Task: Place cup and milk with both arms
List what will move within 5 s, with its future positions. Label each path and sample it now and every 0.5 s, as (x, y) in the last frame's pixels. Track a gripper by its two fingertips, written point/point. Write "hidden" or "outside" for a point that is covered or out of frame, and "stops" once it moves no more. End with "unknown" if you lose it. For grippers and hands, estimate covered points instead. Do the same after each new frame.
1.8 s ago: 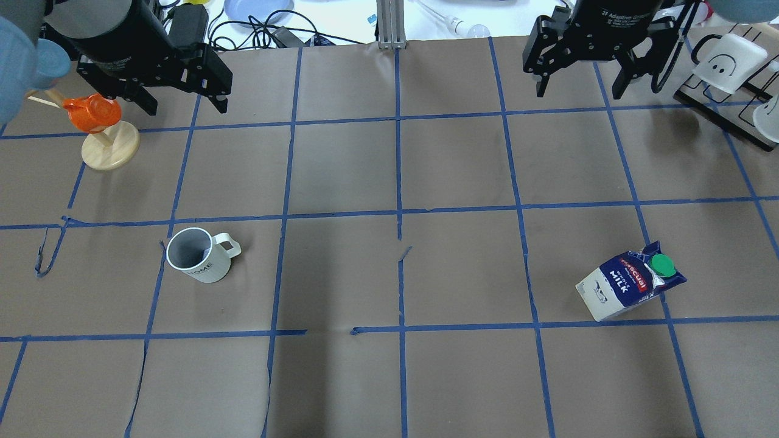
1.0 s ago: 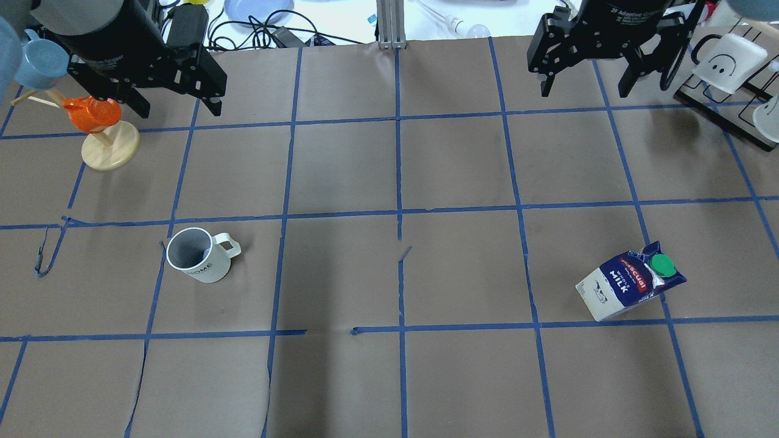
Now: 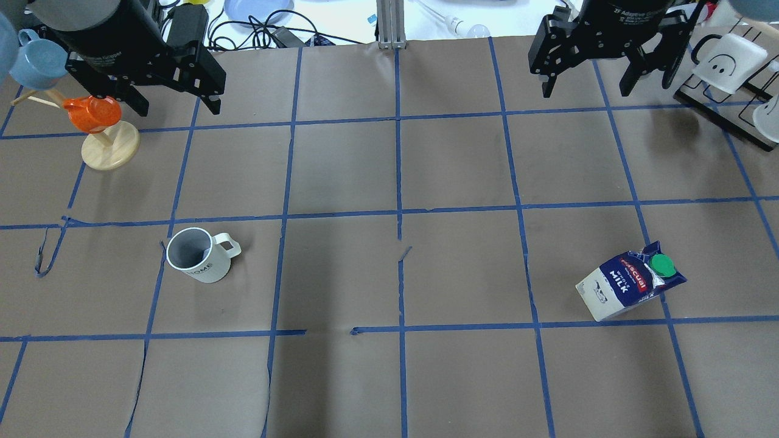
white mug: (202, 254) (202, 254) (202, 254) (202, 254) (202, 254) (204, 251) (207, 248) (255, 243) (336, 237) (379, 250) (396, 263)
robot's left gripper: (148, 110)/(214, 108) (148, 112)/(214, 109) (115, 150)/(176, 145) (97, 213)/(146, 210) (127, 239)/(172, 237) (157, 250)/(186, 247) (176, 250)/(178, 250) (222, 239)/(224, 239) (309, 237)/(311, 236) (360, 256)/(362, 255) (373, 266)/(376, 265)
robot's right gripper: (548, 92)/(620, 91) (549, 92)/(620, 91) (548, 92)/(619, 91) (548, 92)/(620, 91) (550, 92)/(621, 91) (552, 92)/(623, 91) (580, 92)/(650, 89) (623, 111)/(689, 106) (635, 142)/(691, 125) (641, 204)/(688, 180) (642, 253)/(686, 230)

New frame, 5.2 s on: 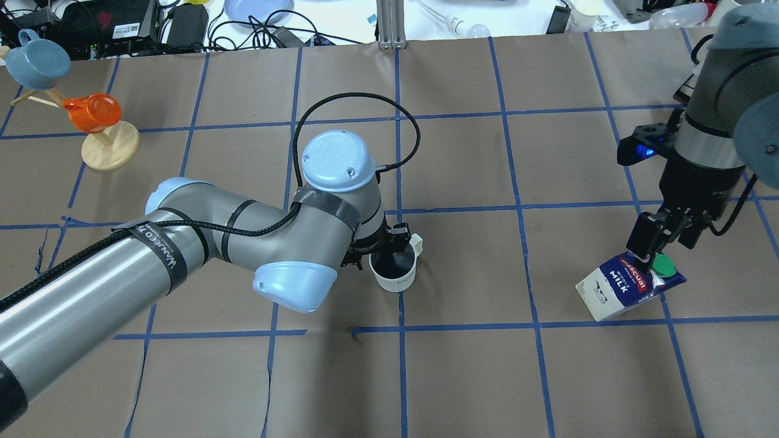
blue and white milk carton: (628, 282) (628, 282) (628, 282) (628, 270) (599, 242) (565, 227) (521, 238) (477, 248) (451, 255) (445, 262) (444, 263)
robot's left gripper: (364, 261)/(381, 257) (302, 208)/(351, 195) (199, 152)/(259, 146) (152, 127)/(214, 122) (145, 127)/(207, 123) stops
robot's right gripper: (641, 267)/(684, 245) (633, 281)/(673, 262) (636, 282)/(662, 270) (642, 266)/(663, 257) (624, 220)/(648, 215) (557, 221)/(583, 218) (475, 241)/(502, 240) (441, 250)/(467, 249) (439, 251)/(465, 250) (433, 238)/(485, 236) (459, 155)/(522, 155)

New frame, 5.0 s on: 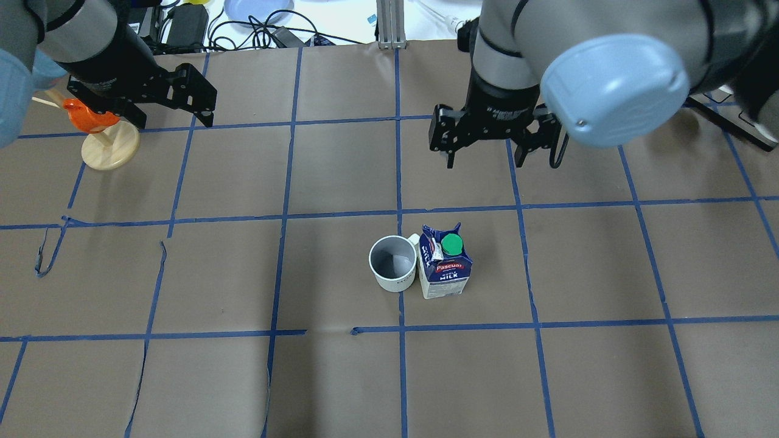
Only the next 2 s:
robot's right gripper: (454, 162)/(516, 161) (513, 115)/(582, 113) (574, 95)/(644, 93) (575, 94)/(646, 92) (573, 85)/(643, 83)

